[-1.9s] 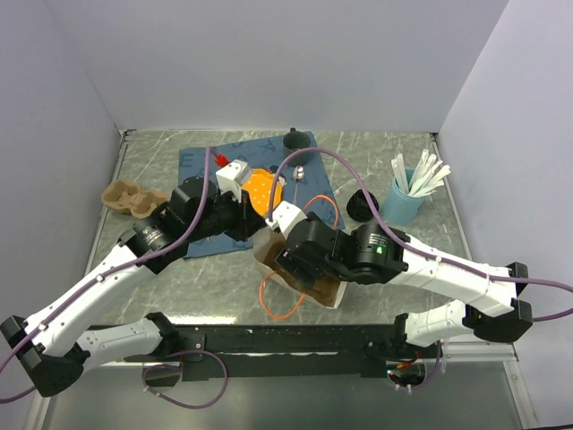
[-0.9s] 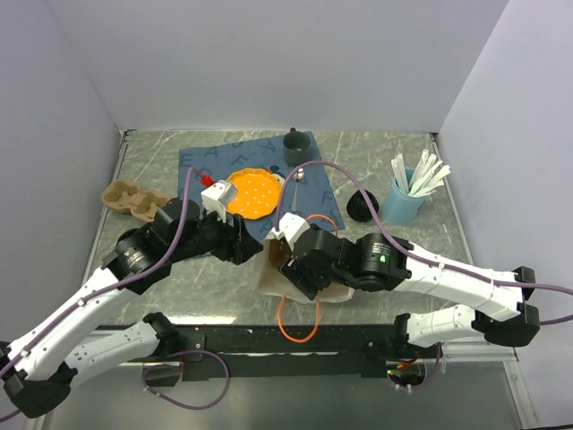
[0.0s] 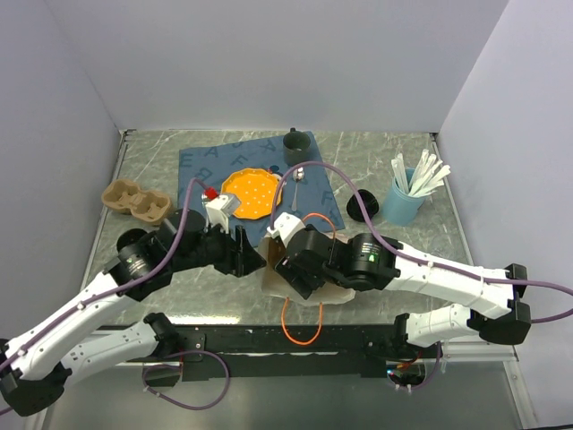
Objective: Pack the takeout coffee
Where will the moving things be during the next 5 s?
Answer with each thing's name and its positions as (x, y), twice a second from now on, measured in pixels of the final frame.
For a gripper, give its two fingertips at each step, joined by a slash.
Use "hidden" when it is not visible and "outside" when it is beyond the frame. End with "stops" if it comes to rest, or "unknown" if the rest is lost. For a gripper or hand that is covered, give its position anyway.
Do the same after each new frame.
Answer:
robot's left gripper: (251, 256)/(265, 262) (261, 255)/(261, 255) (266, 261)/(266, 261) (266, 260)/(266, 260) (267, 261)/(267, 261) (268, 259)/(268, 259) (258, 250)/(266, 253) (246, 260)/(255, 262) (244, 253)/(259, 256) (256, 239)/(265, 241) (270, 250)/(270, 250)
robot's right gripper: (295, 280)/(313, 258) (296, 279)/(313, 256) (311, 275)/(323, 249) (317, 283)/(327, 256) (319, 276)/(329, 250) (319, 267)/(329, 241) (314, 273)/(327, 248) (306, 284)/(322, 261) (306, 285)/(322, 263) (311, 287)/(327, 265) (321, 286)/(337, 263)

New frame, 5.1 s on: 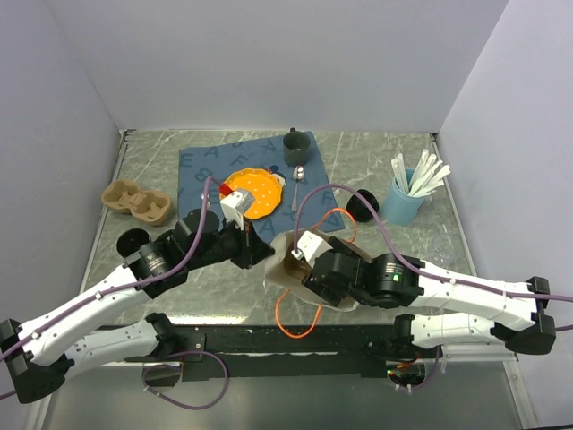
paper bag with orange handles: (316, 271) (319, 270) (317, 274) (321, 269) (322, 267) (323, 268) (324, 266) (327, 265) (332, 268) (330, 261) (341, 238)
robot's left gripper: (274, 250)/(274, 250) (277, 248)/(277, 248) (276, 259)/(276, 259) (277, 260)/(277, 260) (275, 254)/(275, 254) (281, 243)/(281, 243) (280, 246)/(280, 246) (284, 248)/(284, 248) (292, 254)/(292, 254) (286, 247)/(286, 247) (297, 232)/(297, 232)
robot's right gripper: (325, 284)/(340, 261) (329, 284)/(342, 259) (330, 288)/(339, 262) (331, 272)/(342, 246) (331, 283)/(339, 256) (330, 282)/(338, 256) (338, 274)/(348, 249) (344, 277)/(351, 252) (347, 280)/(352, 255) (344, 275)/(351, 250) (351, 247)/(363, 225)

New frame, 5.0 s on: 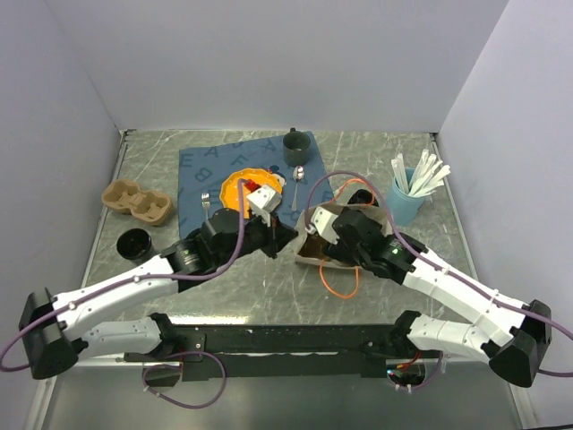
paper bag with orange handles: (341, 237) (339, 244) (336, 249) stops
robot's left gripper: (297, 231)/(297, 231) (300, 224)/(300, 224) (295, 245)/(295, 245) (295, 248)/(295, 248) (295, 248)/(295, 248) (295, 251)/(295, 251) (297, 252)/(297, 252) (296, 250)/(296, 250) (294, 253)/(294, 253) stops
robot's right gripper: (351, 247)/(363, 224) (354, 253)/(367, 229) (355, 270)/(362, 244) (350, 264)/(355, 239) (353, 260)/(359, 236) (353, 259)/(360, 236) (352, 262)/(359, 238) (351, 260)/(360, 237) (350, 254)/(359, 231) (349, 260)/(356, 236) (345, 254)/(354, 232)

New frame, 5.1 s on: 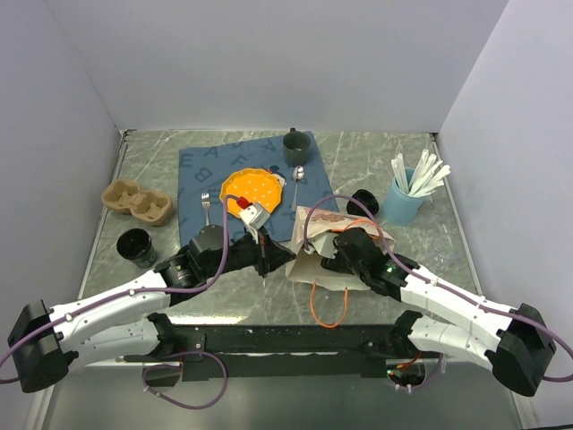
robot's left gripper: (295, 255)/(295, 255) (295, 255)/(295, 255) (295, 256)/(295, 256) (295, 256)/(295, 256) (300, 248)/(300, 248) (301, 245)/(301, 245) (293, 241)/(293, 241) (288, 238)/(290, 238) (273, 213)/(297, 221) (262, 202)/(292, 213) (250, 204)/(280, 214)
robot's right gripper: (345, 254)/(353, 232) (344, 254)/(353, 231) (344, 259)/(354, 232) (344, 260)/(354, 232) (347, 264)/(358, 235) (348, 269)/(358, 241) (343, 271)/(350, 244) (335, 251)/(343, 230) (318, 217)/(329, 196) (356, 134)/(377, 128) (402, 145)/(414, 144)

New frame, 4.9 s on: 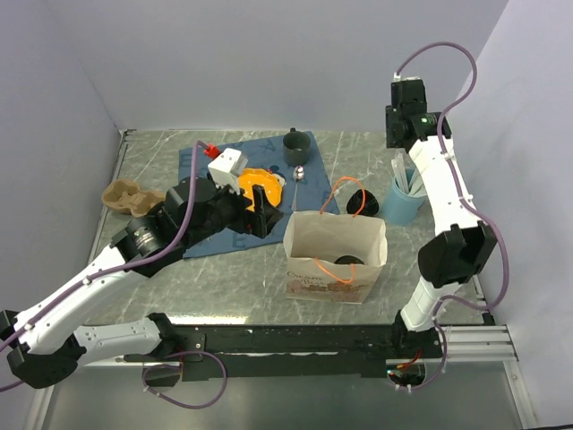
white wrapped straw: (403, 179) (403, 179) (403, 179) (403, 176) (404, 175) (404, 175) (405, 175) (405, 175) (415, 167) (440, 148) (455, 171)
robot's left gripper: (252, 202)/(282, 213) (247, 210)/(277, 219) (246, 212)/(276, 221) (247, 212)/(277, 221) (248, 212)/(278, 221) (248, 212)/(278, 221) (248, 212)/(278, 221) (247, 212)/(277, 221) (241, 211)/(271, 220) (226, 205)/(256, 215) (214, 206)/(245, 215)
robot's right gripper: (397, 142)/(412, 141) (396, 160)/(407, 160) (395, 160)/(404, 160) (401, 154)/(407, 154) (402, 154)/(409, 154) (403, 154)/(409, 154) (403, 152)/(409, 152) (406, 152)/(406, 152) (423, 132)/(423, 132) (453, 120)/(453, 120) (432, 154)/(432, 154)

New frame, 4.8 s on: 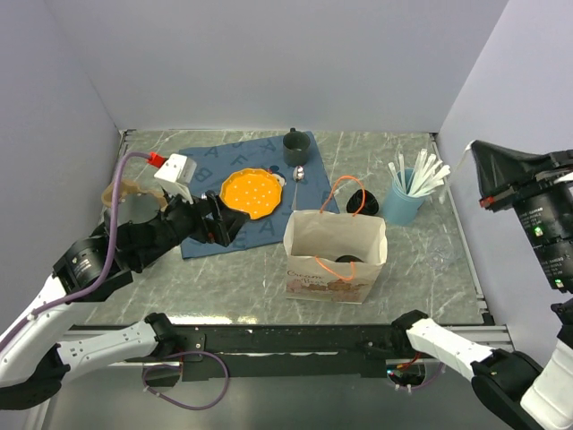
white wrapped straw: (399, 182) (399, 182) (399, 182) (399, 182) (399, 182) (399, 182) (399, 183) (399, 184) (412, 172) (421, 162) (378, 169)
robot's left gripper: (218, 204)/(248, 214) (212, 208)/(243, 217) (224, 234)/(251, 247) (242, 259)/(263, 270) (244, 262)/(263, 273) (238, 260)/(259, 270) (235, 259)/(257, 269) (226, 260)/(250, 270) (229, 256)/(253, 266) (230, 247)/(254, 256) (233, 232)/(258, 243)
robot's right gripper: (472, 136)/(472, 136) (385, 179)/(385, 179) (377, 209)/(383, 208) (397, 218)/(405, 220) (405, 222)/(413, 226) (410, 184)/(419, 187) (386, 164)/(398, 162) (397, 168)/(397, 168) (414, 139)/(414, 139) (432, 131)/(432, 131) (429, 147)/(429, 147)

